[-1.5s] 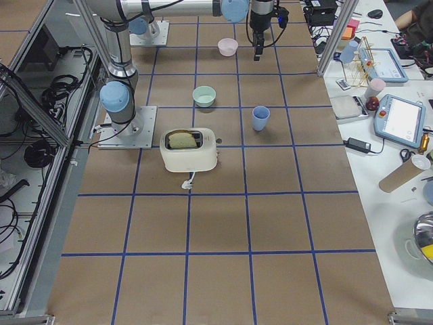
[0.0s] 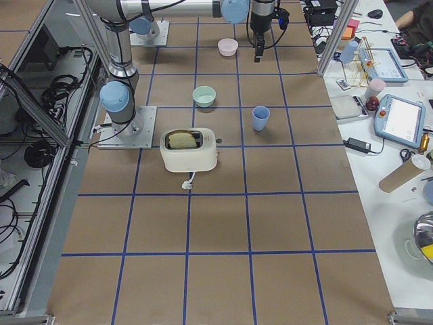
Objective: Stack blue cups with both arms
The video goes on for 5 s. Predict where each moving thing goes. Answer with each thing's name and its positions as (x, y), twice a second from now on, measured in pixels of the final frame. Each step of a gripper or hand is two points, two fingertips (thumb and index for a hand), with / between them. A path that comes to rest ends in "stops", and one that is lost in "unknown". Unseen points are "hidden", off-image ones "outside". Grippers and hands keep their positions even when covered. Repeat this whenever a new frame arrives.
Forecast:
blue cup: (260, 118) (260, 118) (260, 118) (260, 118) (260, 118) (261, 117) (261, 116) (260, 107) (256, 83) (251, 60) (247, 44)
right gripper: (257, 62)/(258, 58) (263, 79)/(264, 75) (270, 95)/(270, 91) (271, 110)/(271, 105) (267, 121)/(267, 117) (264, 126)/(264, 122) (263, 122)/(263, 119) (261, 112)/(261, 109) (256, 87)/(256, 85) (250, 63)/(250, 60) (245, 46)/(245, 43)
left gripper: outside outside (265, 20)/(265, 18) (260, 29)/(260, 26) (249, 46)/(249, 44) (245, 56)/(245, 53) (247, 55)/(246, 51) (248, 54)/(248, 50) outside outside outside

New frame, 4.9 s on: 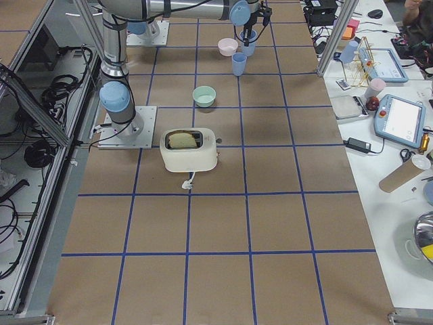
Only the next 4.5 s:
blue cup: (248, 43) (244, 47) (241, 51) (240, 57) stops
right gripper: (246, 45)/(246, 43) (243, 48)/(243, 45) (241, 51)/(241, 48) (241, 56)/(241, 53) (242, 57)/(243, 54) (244, 58)/(245, 55) (246, 60)/(247, 56) (249, 62)/(249, 58) stops
human hand: (417, 3)/(414, 1) (421, 6)/(419, 3) (424, 9)/(423, 4) (427, 9)/(425, 5) (420, 15)/(416, 12) (413, 21)/(407, 19) (408, 25)/(401, 24) (406, 29)/(400, 28) outside outside

